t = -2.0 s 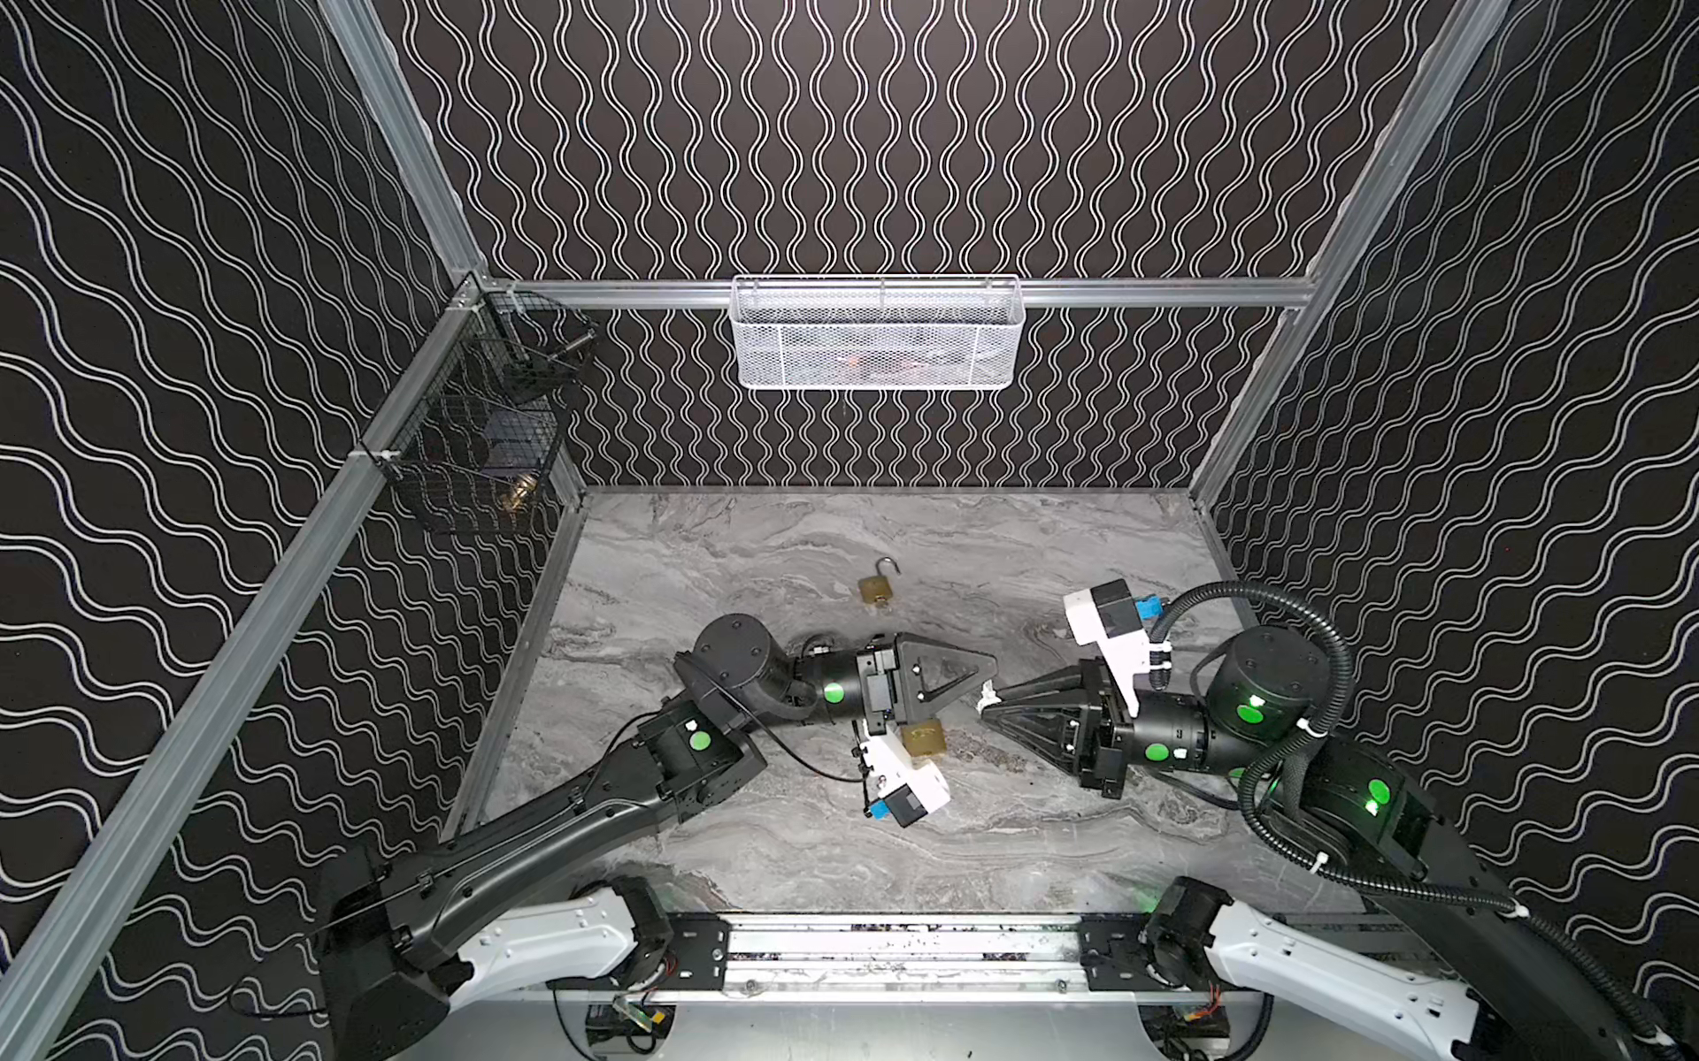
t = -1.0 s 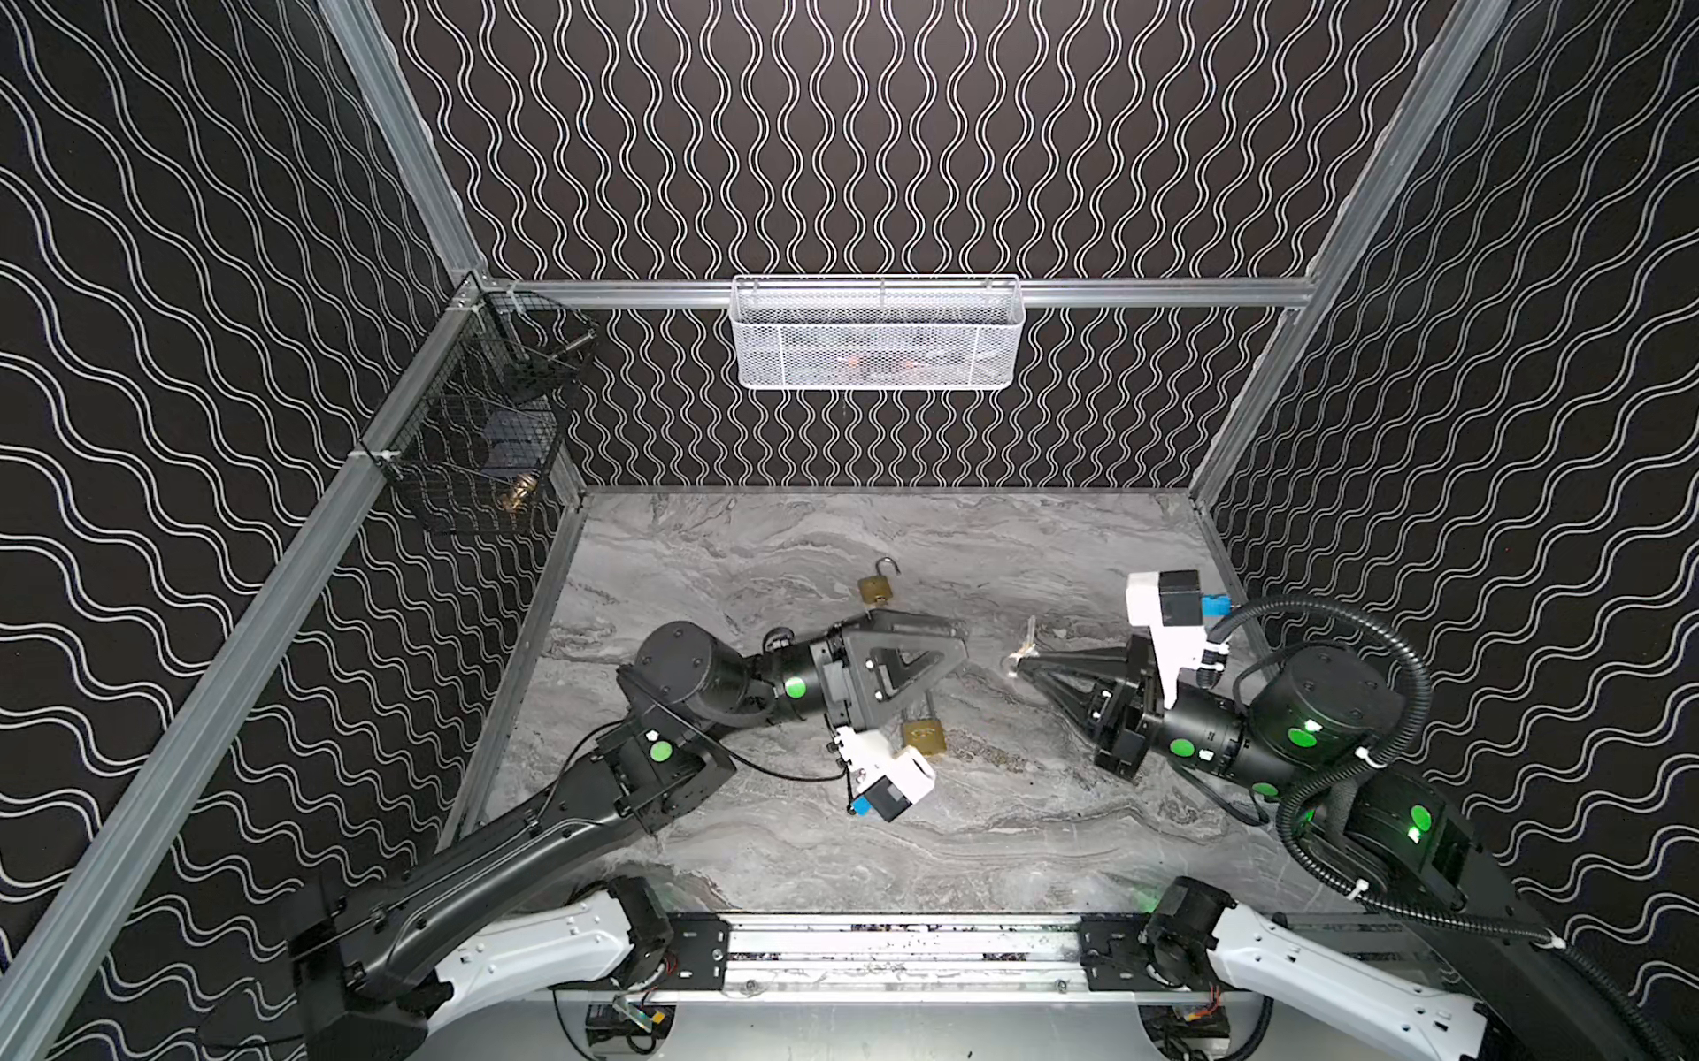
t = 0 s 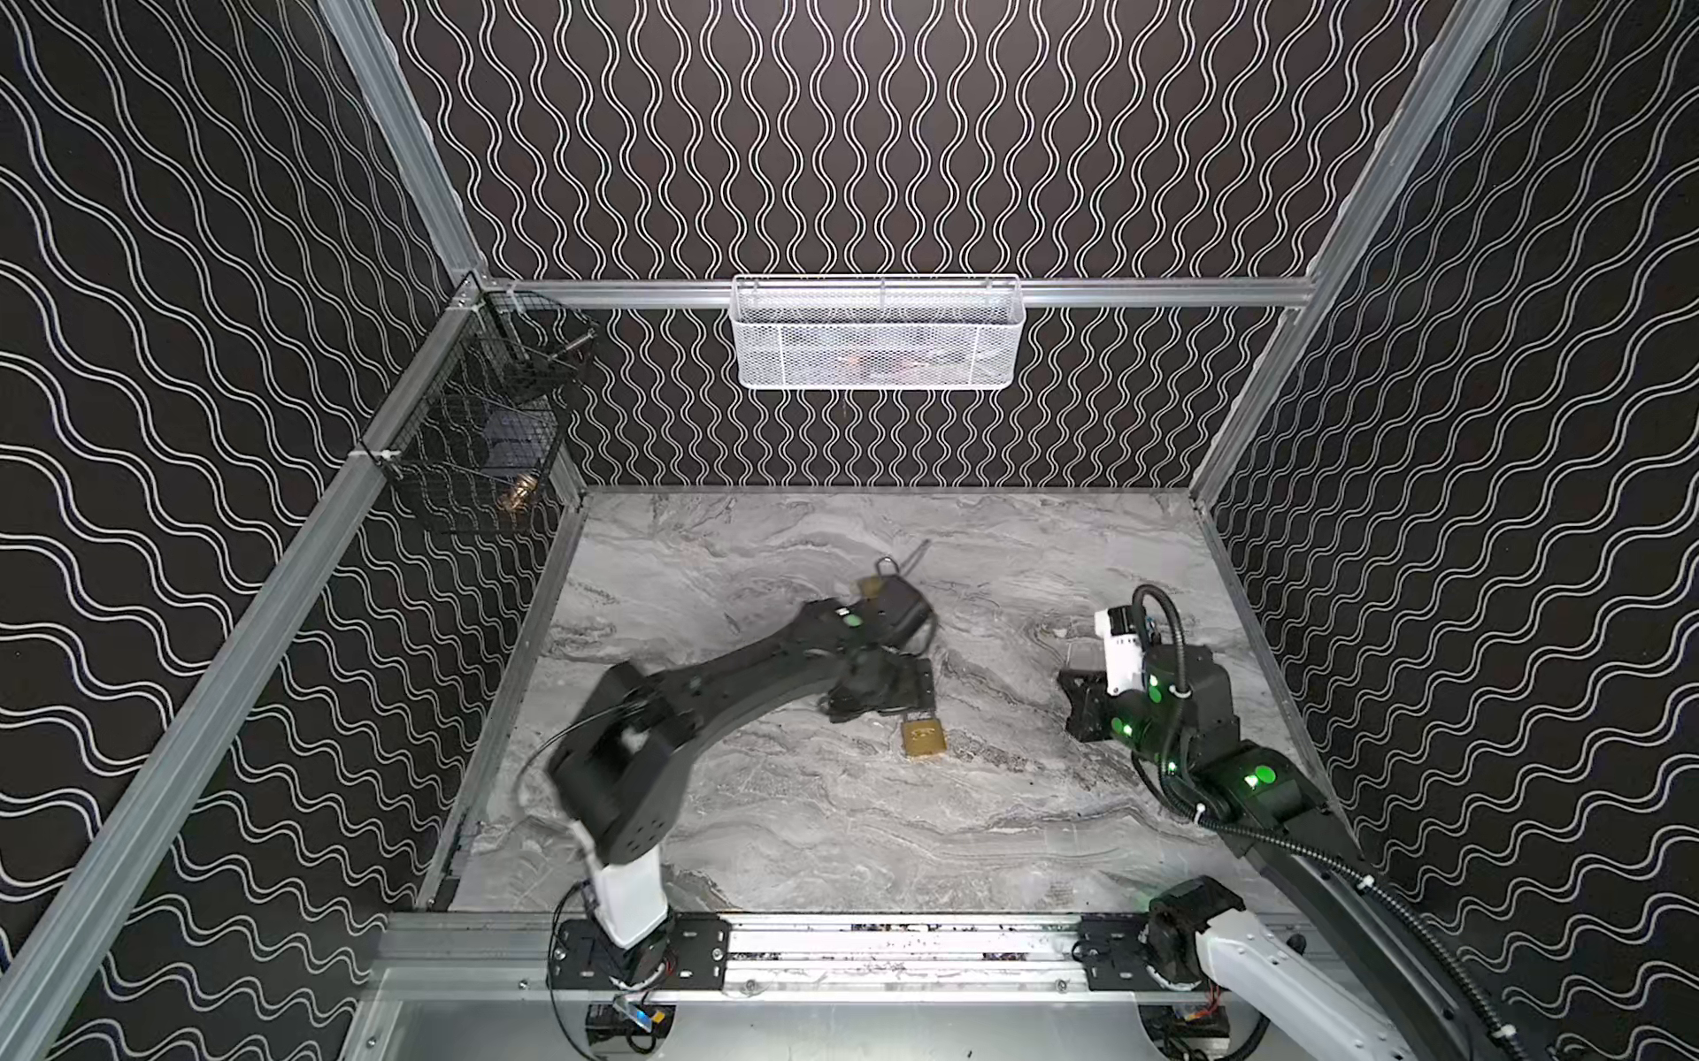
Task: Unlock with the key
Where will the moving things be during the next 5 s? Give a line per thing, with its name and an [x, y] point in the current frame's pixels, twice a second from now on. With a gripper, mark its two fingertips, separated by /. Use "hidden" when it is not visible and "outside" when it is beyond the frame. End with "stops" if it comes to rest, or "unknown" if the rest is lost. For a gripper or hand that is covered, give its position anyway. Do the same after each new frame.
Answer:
large brass padlock: [921, 721] [921, 721] [921, 721] [921, 721] [919, 717] hidden [900, 623] [916, 616] stops
small silver key: [1065, 666] [1047, 692] [1042, 698] [1039, 699] [1036, 698] [1020, 698] [994, 698] [950, 695] [936, 683] stops
left gripper: [929, 706]/[889, 711] [956, 732]/[892, 737] [959, 737]/[895, 744] [953, 737]/[899, 744] [944, 731]/[898, 736] [908, 691]/[870, 699] [920, 650]/[883, 660] [938, 635]/[900, 643] stops
right gripper: [1059, 674]/[1059, 682] [1041, 700]/[1041, 708] [1035, 707]/[1035, 715] [1031, 710]/[1031, 718] [1028, 709]/[1028, 717] [1013, 708]/[1013, 716] [986, 708]/[986, 716] [945, 707]/[945, 715] [930, 692]/[930, 700] stops

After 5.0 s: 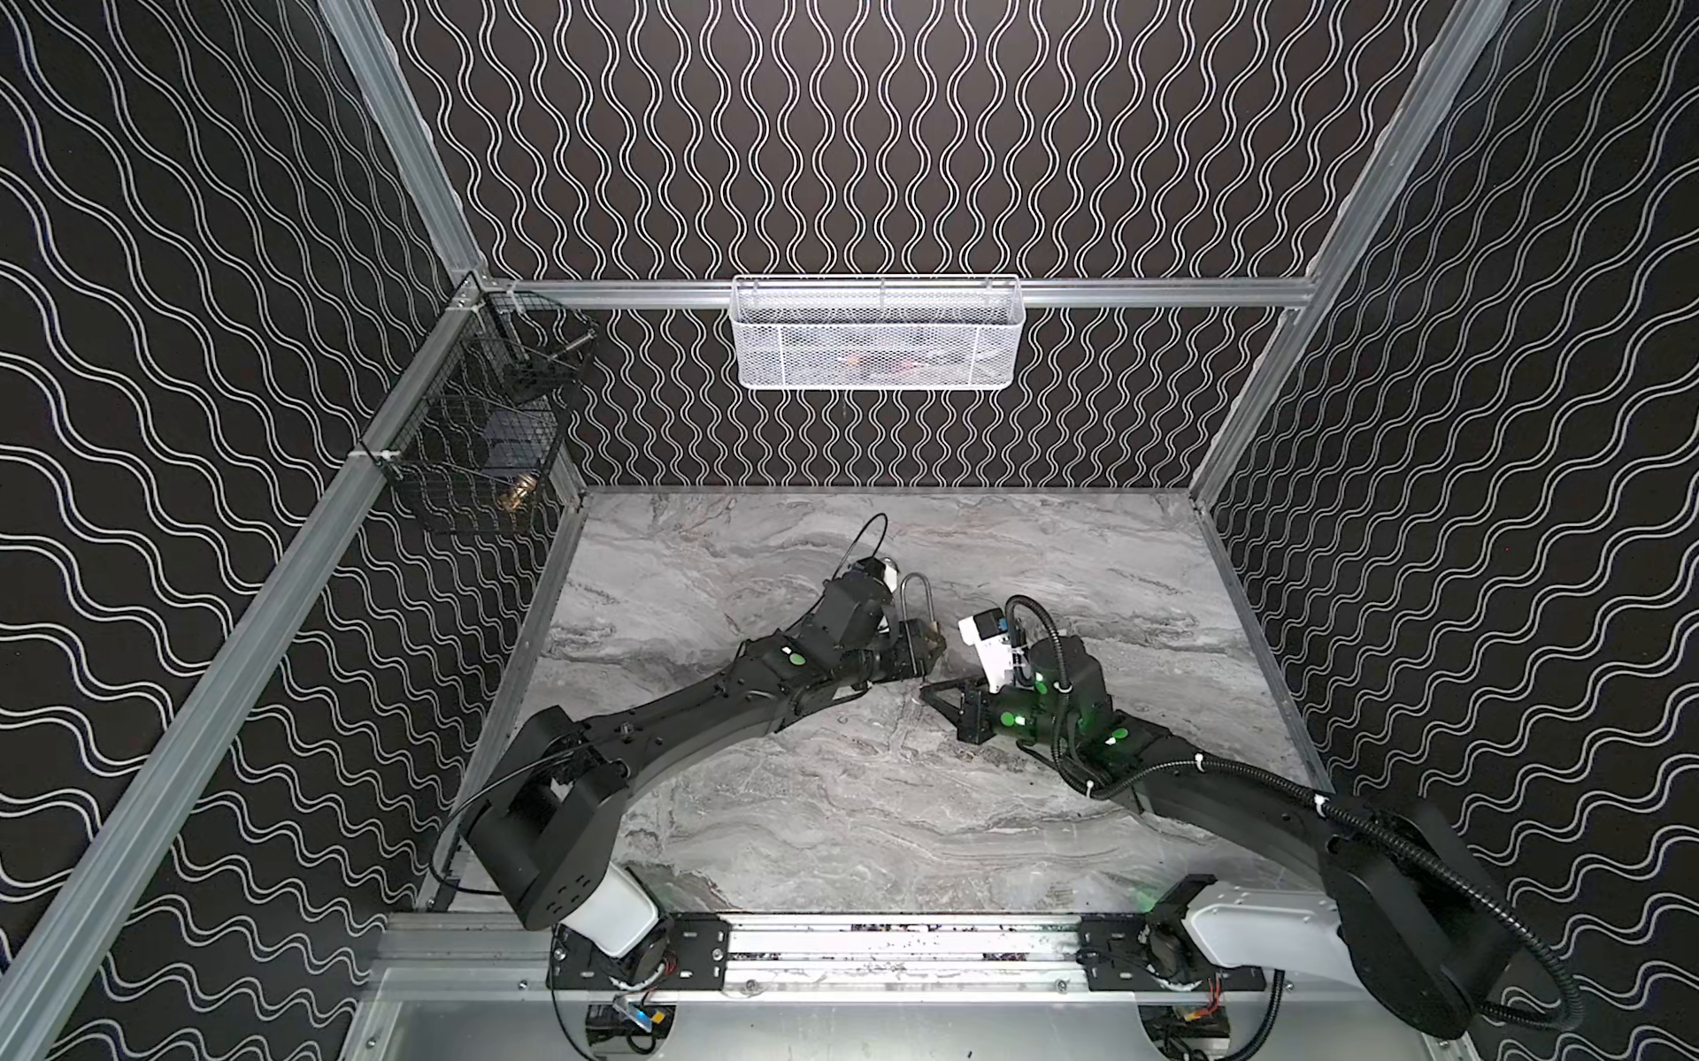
large brass padlock: [921, 621] [918, 621] [919, 620] [924, 619] [930, 620] [934, 623] [932, 617] [932, 614] [937, 632] [951, 681] [953, 686]
small silver key: [926, 679] [926, 679] [924, 676] [926, 673] [930, 673] [934, 674] [937, 667] [935, 662] [941, 678] [956, 723] [957, 728]
left gripper: [945, 639]/[905, 647] [942, 639]/[903, 647] [943, 639]/[903, 647] [944, 639]/[906, 647] [949, 639]/[911, 647] [953, 642]/[916, 650] [953, 637]/[916, 643] [951, 635]/[914, 640] [956, 652]/[919, 657] [970, 697]/[935, 700] [971, 702]/[936, 705]
right gripper: [921, 690]/[921, 698] [921, 687]/[921, 695] [919, 686]/[919, 694] [922, 682]/[922, 690] [927, 681]/[927, 689] [932, 682]/[932, 690] [936, 675]/[934, 683] [935, 670]/[933, 678] [942, 687]/[940, 695] [954, 734]/[954, 742] [955, 738]/[955, 746]

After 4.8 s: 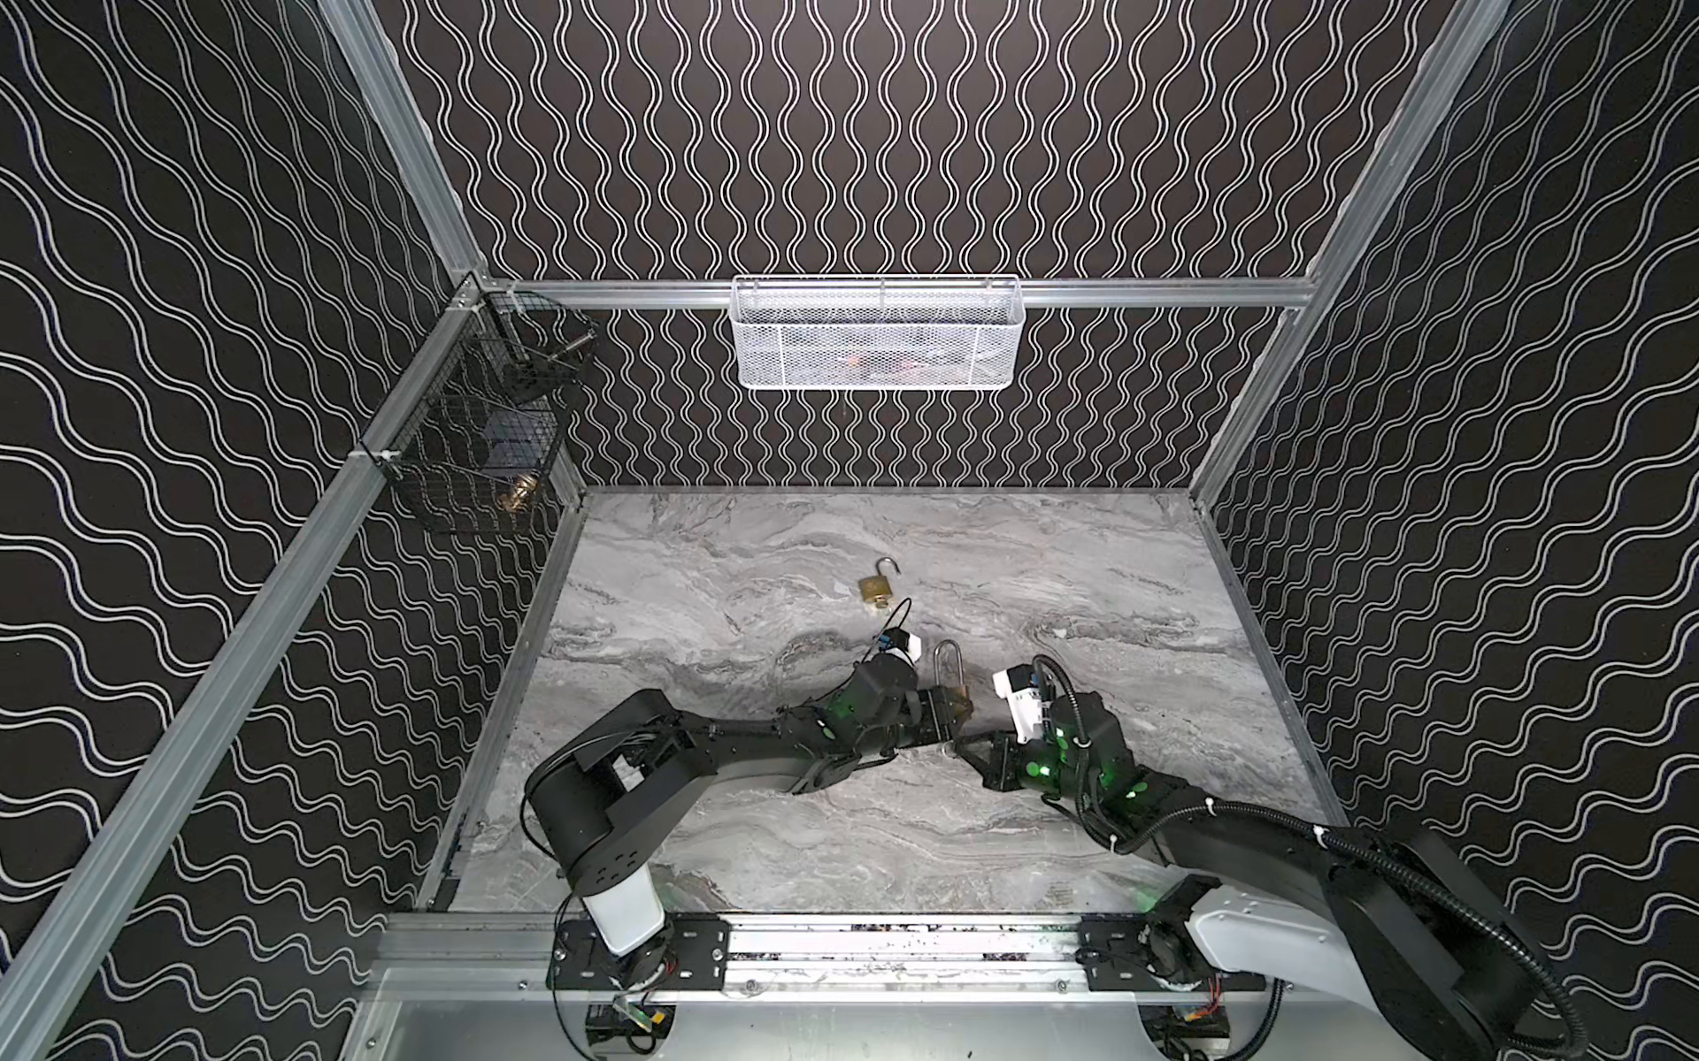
large brass padlock: [953, 687] [953, 684] [952, 686] [948, 688] [939, 694] [931, 704] stops
left gripper: [972, 703]/[937, 706] [969, 700]/[934, 703] [966, 705]/[933, 707] [964, 710]/[932, 714] [961, 722]/[931, 724] [948, 738]/[923, 735] [920, 755]/[903, 764] [936, 772]/[924, 790] [941, 759]/[923, 762] [947, 745]/[922, 733] [950, 736]/[921, 714]

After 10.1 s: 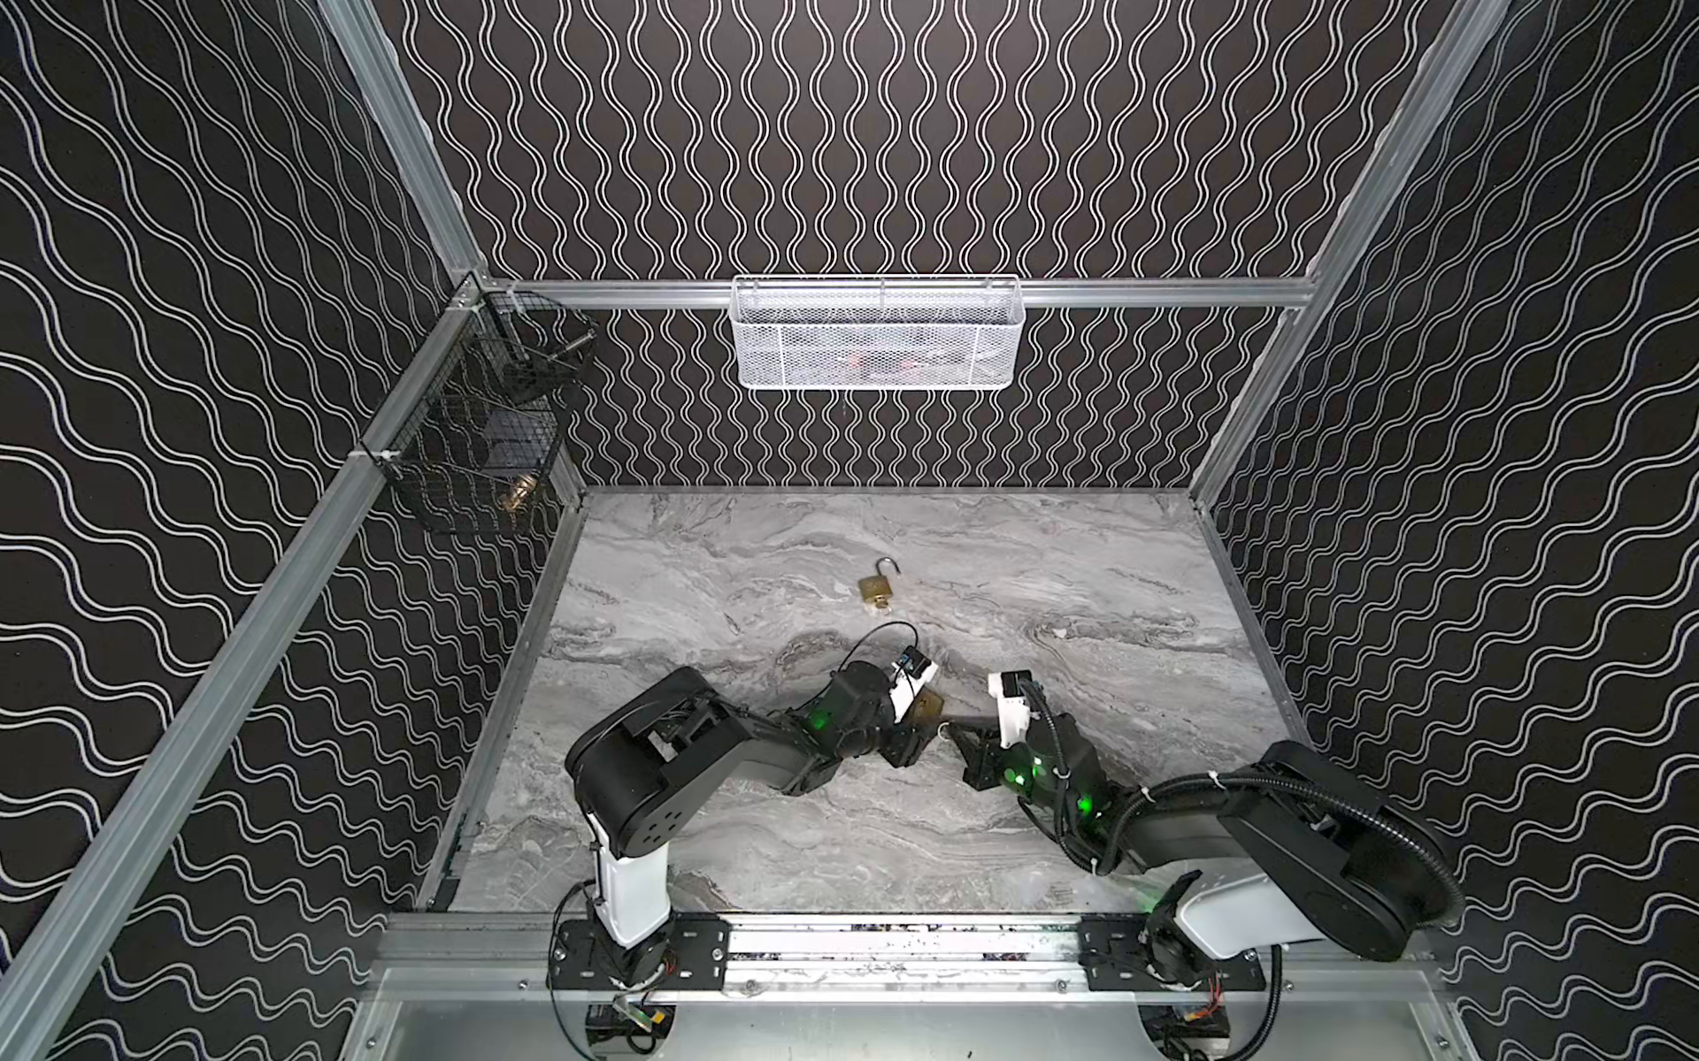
large brass padlock: [918, 698] [917, 700] [911, 708] [903, 715] [898, 710] [897, 710] [900, 709] [893, 714] [932, 759] [958, 780] [958, 780]
small silver key: [945, 719] [943, 721] [937, 732] [930, 741] [928, 735] [926, 735] [928, 734] [923, 742] [929, 725] [953, 709] [1011, 726]
left gripper: [929, 724]/[932, 690] [927, 726]/[930, 692] [924, 736]/[925, 700] [919, 747]/[919, 707] [917, 745]/[913, 702] [917, 740]/[910, 702] [919, 734]/[914, 701] [917, 750]/[904, 714] [942, 769]/[921, 743] [951, 765]/[923, 752] [977, 780]/[940, 784]
right gripper: [948, 719]/[948, 727] [946, 721]/[944, 729] [940, 732]/[938, 740] [934, 741]/[933, 749] [933, 735]/[930, 743] [930, 735]/[929, 743] [931, 734]/[931, 742] [928, 740]/[928, 748] [934, 722]/[932, 730] [959, 709]/[958, 717] [1019, 726]/[1017, 734]

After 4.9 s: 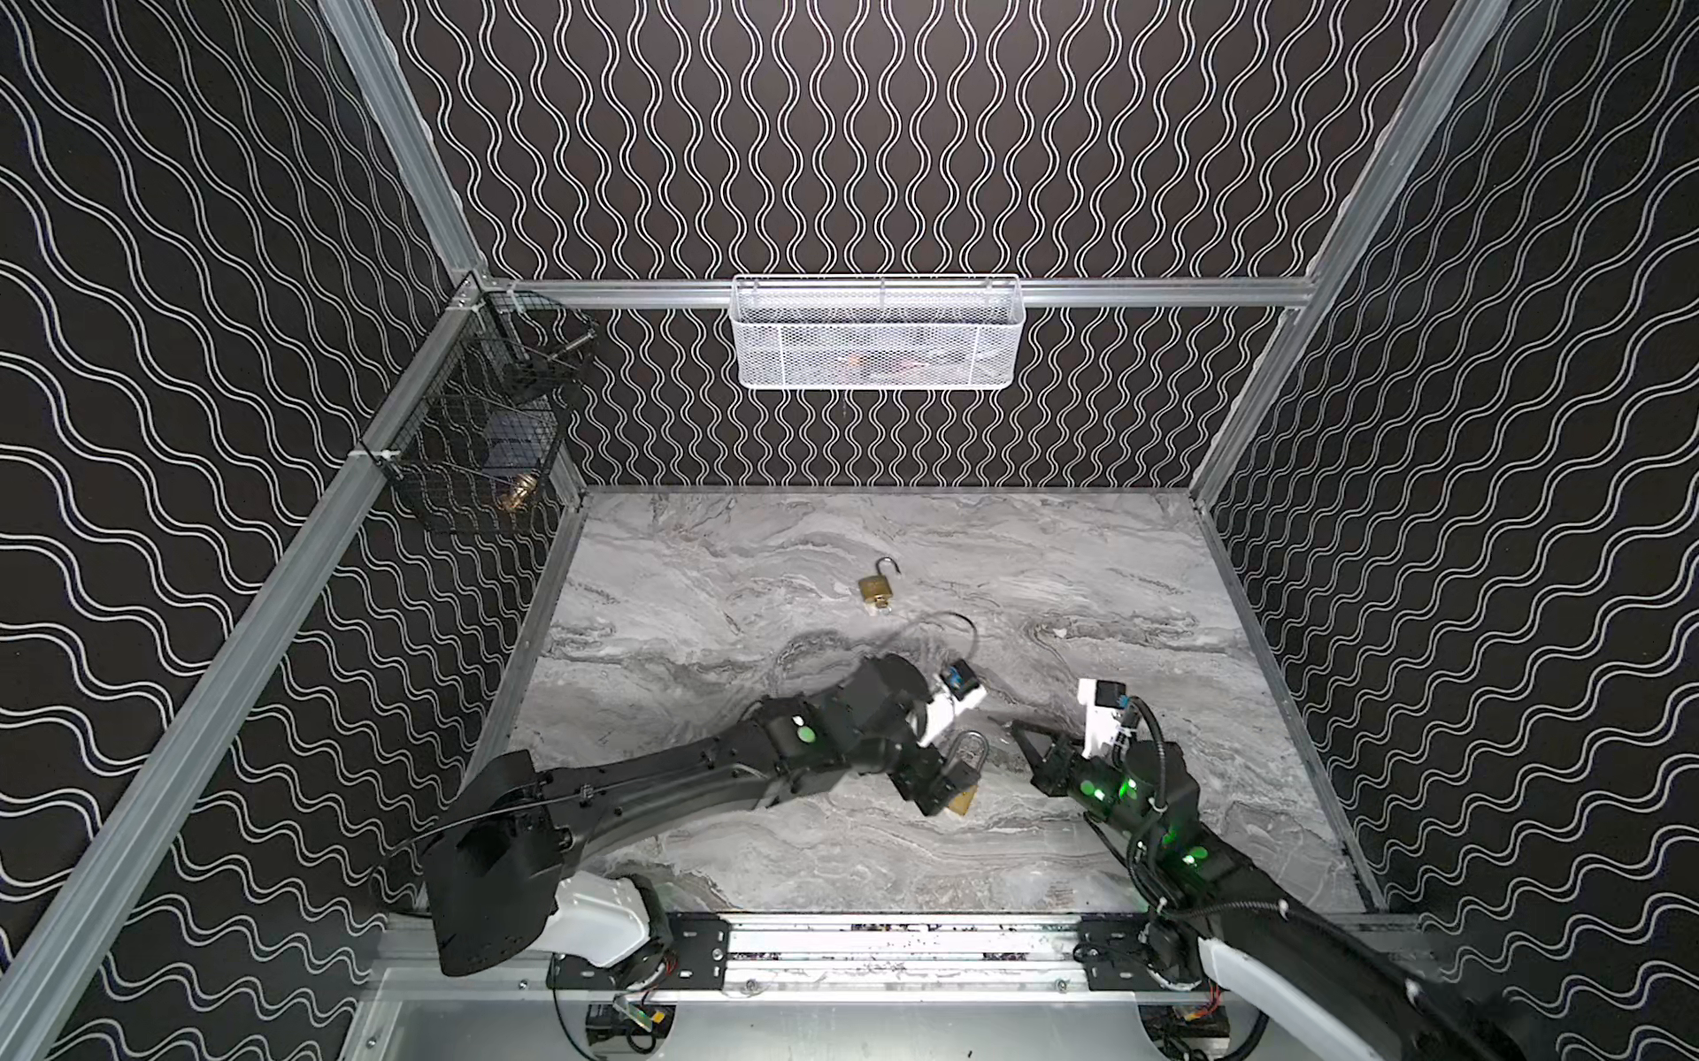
large brass padlock: [958, 780] [958, 780] hidden hidden hidden [921, 655] [914, 632] [908, 612] stops
small silver key: [1006, 724] [1033, 735] [1037, 733] [1038, 732] [1032, 736] [1014, 716] [987, 681] [958, 653] [941, 644] stops
left gripper: [974, 780]/[940, 788] [988, 780]/[942, 769] [979, 804]/[934, 785] [975, 805]/[934, 786] [955, 782]/[915, 770] [944, 696]/[909, 699] [934, 639]/[904, 655] [926, 613]/[900, 636] stops
right gripper: [1014, 724]/[1011, 732] [1041, 735]/[1038, 743] [1045, 733]/[1042, 740] [1046, 732]/[1043, 740] [1040, 736]/[1037, 744] [1024, 718]/[1021, 725] [999, 685]/[995, 691] [971, 658]/[965, 663] [951, 649]/[946, 654] stops

